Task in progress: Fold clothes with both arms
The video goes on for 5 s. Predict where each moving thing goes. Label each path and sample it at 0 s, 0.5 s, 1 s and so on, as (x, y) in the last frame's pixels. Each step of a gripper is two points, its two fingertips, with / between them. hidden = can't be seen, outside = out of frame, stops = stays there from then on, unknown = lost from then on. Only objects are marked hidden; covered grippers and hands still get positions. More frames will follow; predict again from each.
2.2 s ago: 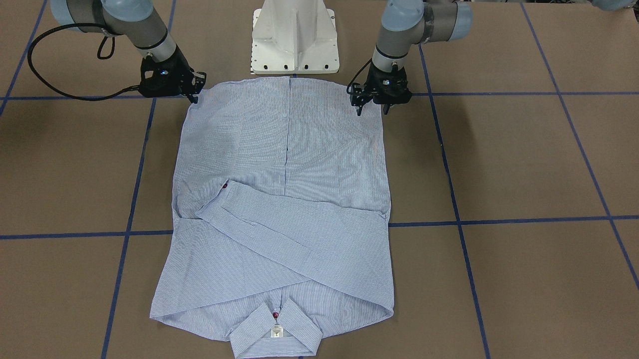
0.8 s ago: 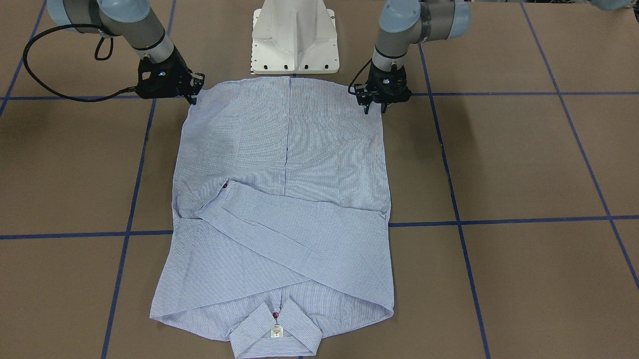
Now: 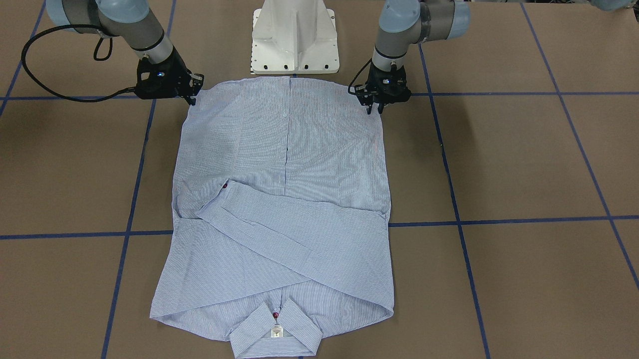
light blue striped shirt: (280, 214) (280, 214) (280, 214) (280, 214) (280, 214) (280, 214) (280, 214) (280, 214) (280, 214) (282, 207) (285, 198)
robot's left gripper: (379, 113)/(368, 113) (378, 113)/(370, 113) (382, 112)/(373, 113) (383, 111)/(374, 112) (382, 110)/(373, 111) (383, 110)/(372, 111) (381, 110)/(372, 111) (379, 110)/(373, 111) (375, 109)/(375, 109) (374, 88)/(374, 88) (377, 71)/(377, 71)
robot's right gripper: (193, 104)/(193, 104) (193, 104)/(193, 104) (193, 104)/(193, 104) (192, 105)/(192, 105) (192, 105)/(192, 105) (192, 105)/(191, 105) (192, 105)/(191, 105) (191, 105)/(191, 105) (191, 105)/(190, 106) (191, 101)/(191, 101) (182, 89)/(182, 89)

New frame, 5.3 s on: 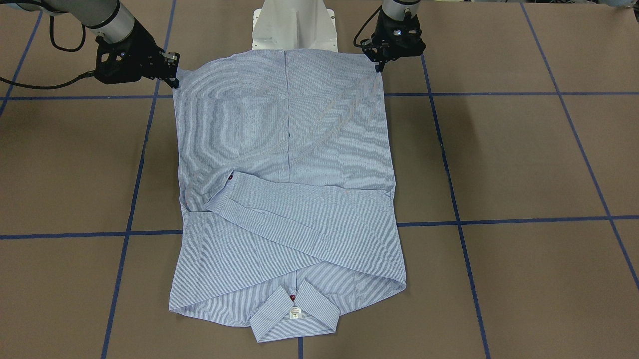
light blue striped shirt: (287, 191) (286, 193) (286, 195) (283, 179) (280, 158) (279, 150) (279, 152) (281, 159) (283, 172) (285, 186) (285, 193)
robot's left gripper: (378, 71)/(378, 71) (380, 74)/(379, 74) (378, 73)/(378, 73) (375, 62)/(375, 62) (372, 38)/(372, 38) (371, 25)/(370, 25) (364, 27)/(364, 27) (366, 38)/(366, 38) (373, 75)/(372, 75) (390, 112)/(390, 112) (389, 140)/(389, 140)
robot's right gripper: (177, 86)/(177, 86) (174, 87)/(173, 87) (171, 86)/(171, 86) (166, 75)/(165, 75) (152, 49)/(152, 49) (144, 40)/(143, 40) (152, 56)/(152, 56) (158, 77)/(158, 77) (163, 110)/(163, 110) (169, 137)/(168, 137) (164, 166)/(164, 166)

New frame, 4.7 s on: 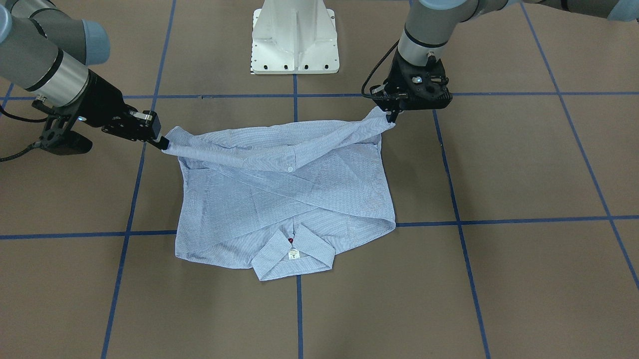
robot's left gripper: (390, 121)/(390, 121) (389, 149)/(389, 149) (395, 176)/(395, 176) (399, 192)/(399, 192) (401, 196)/(400, 196) (401, 198)/(400, 198) (399, 198)/(397, 198) (421, 193)/(393, 196) (429, 181)/(392, 184) (427, 179)/(390, 182) (424, 179)/(386, 181)
robot's right gripper: (167, 146)/(167, 146) (165, 174)/(164, 174) (165, 189)/(164, 189) (164, 202)/(164, 202) (162, 215)/(161, 215) (160, 220)/(160, 220) (166, 220)/(165, 220) (178, 218)/(156, 215) (184, 182)/(152, 181) (192, 170)/(161, 168) (197, 165)/(166, 164)

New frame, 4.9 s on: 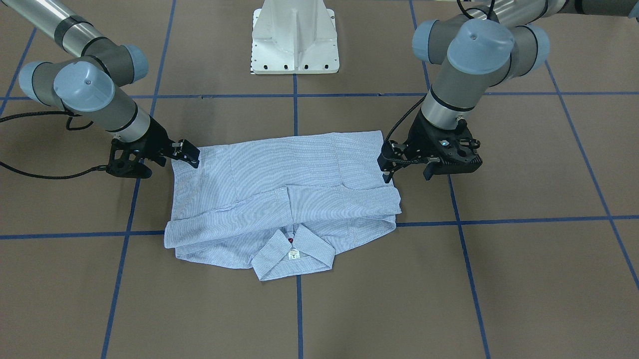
light blue striped shirt: (284, 199) (284, 199) (284, 199) (283, 199) (276, 193) (249, 166) (235, 144) (224, 124) stops
robot's left gripper: (424, 179)/(387, 181) (423, 179)/(386, 181) (423, 180)/(386, 182) (424, 180)/(386, 182) (424, 180)/(387, 182) (424, 180)/(386, 182) (424, 179)/(386, 181) (425, 179)/(387, 181) (418, 170)/(381, 171) (374, 117)/(342, 118) (349, 91)/(321, 96)
robot's right gripper: (197, 166)/(166, 164) (195, 164)/(167, 163) (192, 163)/(177, 162) (188, 155)/(183, 155) (184, 135)/(183, 135) (175, 95)/(175, 95) (170, 54)/(170, 54) (171, 36)/(170, 36) (178, 38)/(160, 44) (178, 61)/(151, 72) (170, 70)/(143, 82)

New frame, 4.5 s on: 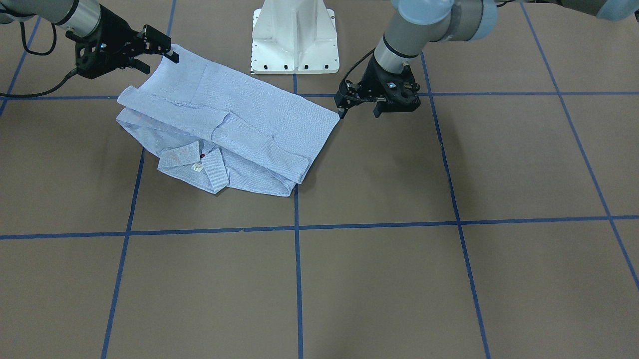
light blue striped shirt: (223, 123) (223, 123) (223, 123) (223, 123) (223, 123) (223, 123) (226, 124) (230, 125) (233, 127) (244, 148) (255, 170)
robot's left gripper: (373, 115)/(340, 116) (349, 91)/(321, 96) (343, 101)/(316, 109) (342, 106)/(316, 115) (342, 110)/(319, 119) (340, 113)/(322, 119) (337, 114)/(324, 119) (332, 116)/(332, 116) (340, 124)/(340, 124) (343, 153)/(343, 153) (331, 222)/(331, 222)
robot's right gripper: (177, 62)/(151, 72) (170, 70)/(143, 82) (172, 70)/(145, 83) (171, 73)/(144, 86) (169, 76)/(142, 88) (168, 76)/(141, 88) (167, 78)/(140, 90) (167, 78)/(140, 90) (166, 80)/(139, 91) (163, 83)/(136, 94) (155, 86)/(128, 96)

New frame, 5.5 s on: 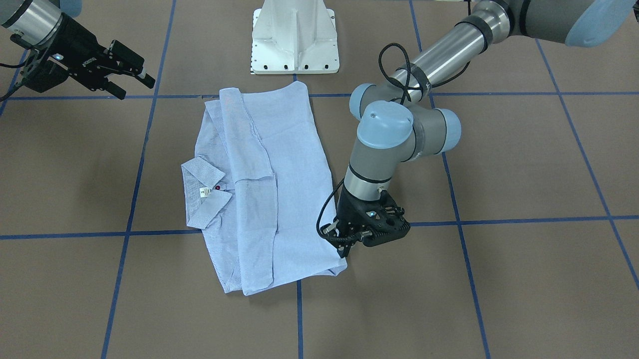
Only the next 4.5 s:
light blue striped shirt: (265, 190) (271, 205) (277, 217) stops
robot's left gripper: (344, 275)/(344, 275) (345, 298)/(345, 298) (345, 299)/(345, 299) (363, 290)/(333, 296) (398, 256)/(365, 260) (428, 237)/(397, 238) (433, 233)/(402, 233) stops
robot's right gripper: (153, 88)/(126, 98) (152, 90)/(125, 101) (152, 94)/(124, 104) (159, 100)/(131, 110) (204, 124)/(171, 132) (254, 153)/(214, 158) (295, 189)/(257, 193) (299, 197)/(264, 201) (292, 198)/(259, 203) (291, 197)/(260, 202)

